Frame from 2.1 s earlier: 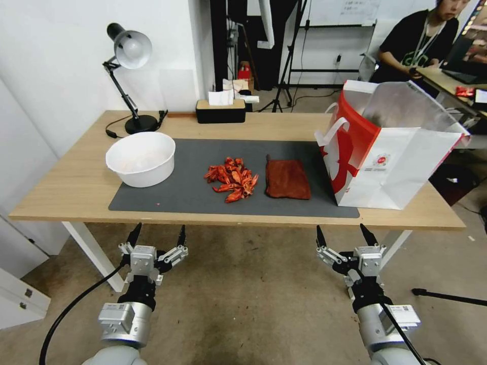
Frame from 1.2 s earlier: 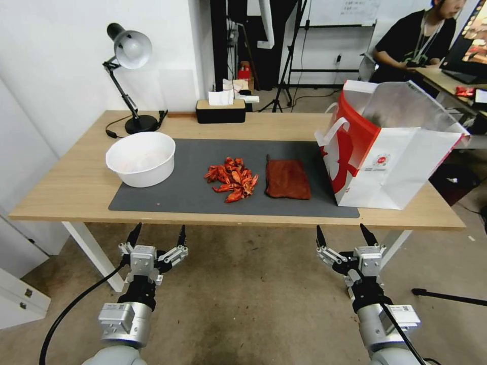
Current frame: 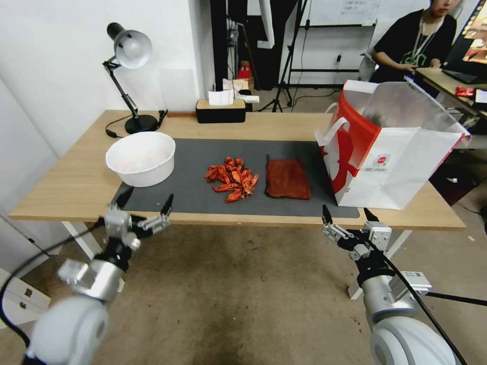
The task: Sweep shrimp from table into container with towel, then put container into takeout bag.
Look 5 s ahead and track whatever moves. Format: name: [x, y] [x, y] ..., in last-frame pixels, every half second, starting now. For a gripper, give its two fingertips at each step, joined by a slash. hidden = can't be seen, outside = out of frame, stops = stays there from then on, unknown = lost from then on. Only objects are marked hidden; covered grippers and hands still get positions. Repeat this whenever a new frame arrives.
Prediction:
white round container: [141, 159] [141, 159] [141, 159] [141, 159] [141, 159] [135, 158] [128, 160] [132, 166] [138, 181] [142, 209] [130, 236]
robot's left gripper: [133, 187]/[170, 195] [148, 144]/[176, 167] [144, 157]/[158, 184] [134, 160]/[141, 185] [133, 166]/[136, 181] [137, 173]/[139, 181] [134, 178]/[134, 178] [136, 183]/[136, 183] [143, 206]/[143, 207] [144, 242]/[144, 242] [130, 272]/[130, 272]
robot's right gripper: [366, 209]/[326, 206] [368, 207]/[327, 204] [372, 207]/[331, 203] [376, 206]/[334, 202] [376, 205]/[334, 201] [376, 206]/[334, 201] [375, 205]/[334, 201] [372, 203]/[330, 199] [370, 202]/[329, 199] stops

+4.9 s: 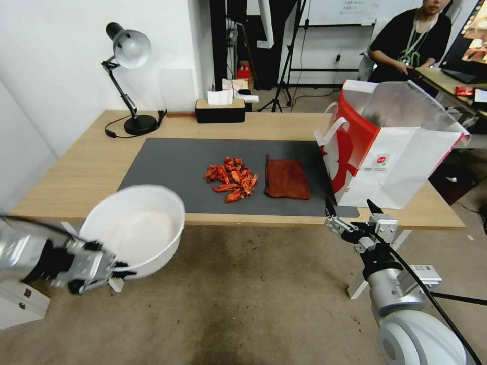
white round container: [132, 231] [123, 257] [130, 290] [146, 275] [167, 271] [183, 262] [182, 264] [178, 264] [181, 266] stops
robot's left gripper: [135, 267]/[135, 267] [132, 295]/[132, 295] [138, 334]/[138, 334] [151, 312]/[151, 312] [169, 305]/[169, 305] [181, 296]/[181, 296] [180, 299]/[180, 299] [176, 301]/[176, 301] [181, 300]/[181, 300] stops
robot's right gripper: [369, 201]/[328, 198] [361, 200]/[322, 200] [359, 201]/[320, 200] [360, 201]/[321, 201] [355, 198]/[318, 198] [348, 189]/[313, 191] [327, 164]/[296, 166] [302, 169]/[273, 173] [296, 167]/[267, 173] [302, 176]/[273, 183] [298, 182]/[276, 186]

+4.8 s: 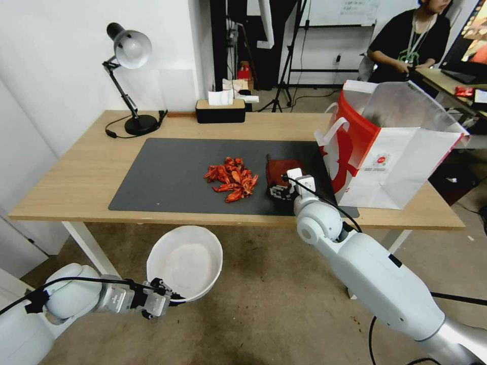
white round container: [185, 264] [183, 264] [180, 264] [182, 259] [183, 254] [194, 255] [195, 257] [193, 257] stops
reddish-brown towel: [288, 179] [287, 178] [287, 177] [285, 167] [282, 158] [278, 155] [266, 154] [256, 155] [249, 157] [241, 158] [238, 164]
robot's left gripper: [181, 300]/[181, 300] [180, 300]/[180, 301] [177, 300]/[177, 300] [180, 295]/[180, 295] [179, 287]/[179, 288] [188, 288]/[188, 288] [188, 290]/[188, 291] [185, 293]/[185, 293] stops
robot's right gripper: [300, 179]/[274, 185] [292, 185]/[280, 188] [287, 186]/[286, 186] [291, 175]/[289, 175] [285, 159]/[283, 160] [282, 156]/[280, 157] [268, 154]/[266, 155] [258, 155]/[256, 155] [253, 162]/[252, 163] [245, 160]/[243, 160] [240, 169]/[239, 170]

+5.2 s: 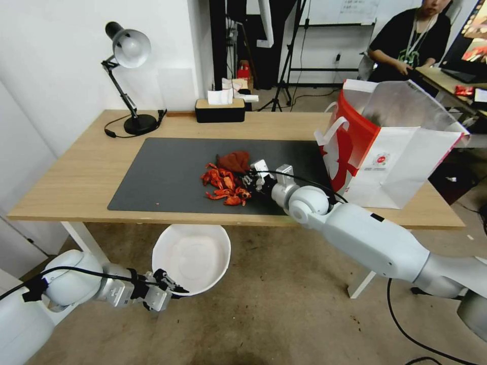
reddish-brown towel: [237, 167] [232, 170] [231, 170] [230, 171] [236, 170] [243, 176] [234, 184] [222, 187] [224, 187] [233, 190] [236, 194]
pile of red shrimp: [226, 185] [223, 189] [222, 189] [222, 189] [223, 191] [223, 191] [214, 194] [203, 195] stops
robot's left gripper: [184, 292]/[184, 293] [186, 294]/[186, 294] [183, 285]/[183, 286] [187, 283]/[187, 283] [187, 285]/[187, 285] [186, 286]/[186, 286] [185, 286]/[185, 286] [185, 287]/[185, 287] [186, 290]/[186, 290] stops
robot's right gripper: [239, 172]/[238, 173] [235, 175]/[234, 176] [233, 174]/[232, 175] [235, 175]/[234, 175] [238, 172]/[236, 173] [254, 183]/[252, 184] [235, 192]/[234, 193] [223, 197]/[222, 197] [227, 195]/[226, 196] [239, 193]/[238, 194] [239, 207]/[238, 208]

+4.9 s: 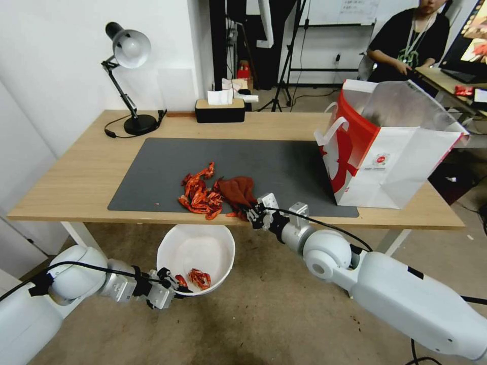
white round container: [196, 259] [195, 259] [194, 258] [194, 257] [192, 255] [192, 254] [190, 253] [188, 254] [186, 254] [186, 252] [186, 249]
reddish-brown towel: [238, 193] [228, 198] [222, 199] [216, 200] [216, 200] [227, 183] [233, 156] [217, 153] [203, 161] [193, 170] [189, 176]
pile of red shrimp: [201, 196] [199, 197] [196, 198] [193, 198] [192, 198] [192, 198] [193, 198] [193, 198] [192, 199] [190, 202] [186, 208]
robot's left gripper: [188, 293]/[187, 293] [186, 293]/[186, 293] [186, 292]/[186, 293] [185, 292]/[185, 292] [184, 290]/[184, 290] [183, 289]/[183, 289] [182, 287]/[182, 287] [180, 288]/[180, 288] [179, 288]/[179, 288] [178, 288]/[178, 288] [180, 280]/[180, 280]
robot's right gripper: [242, 205]/[241, 205] [230, 212]/[229, 212] [224, 209]/[222, 210] [217, 209]/[216, 210] [218, 207]/[217, 208] [232, 189]/[230, 190] [241, 158]/[240, 158] [218, 151]/[217, 151] [205, 168]/[204, 168] [195, 176]/[194, 177] [195, 183]/[194, 184]

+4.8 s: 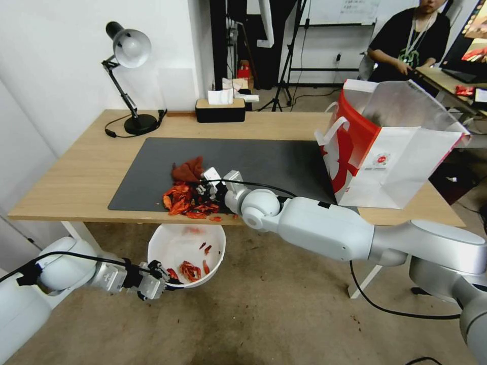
white round container: [186, 251] [186, 247] [186, 243] [184, 240] [182, 239] [182, 239] stops
reddish-brown towel: [191, 173] [187, 179] [183, 184] [183, 187] [182, 188] [181, 190] [183, 192] [184, 194] [185, 198] [185, 202] [186, 206]
pile of red shrimp: [187, 205] [183, 213] [179, 221] [177, 226] [178, 231] [178, 235] [180, 238] [181, 239] [181, 240] stops
robot's left gripper: [179, 285]/[179, 285] [181, 276]/[181, 276] [179, 274]/[179, 274] [178, 272]/[178, 272] [175, 271]/[175, 271] [175, 270]/[174, 270] stops
robot's right gripper: [194, 182]/[193, 182] [194, 184]/[193, 185] [187, 191]/[186, 191] [188, 194]/[187, 195] [186, 196]/[185, 197] [186, 197]/[185, 198] [188, 198]/[187, 199] [190, 200]/[189, 202] [188, 203]/[187, 204] [191, 208]/[190, 209] [191, 211]/[190, 212]

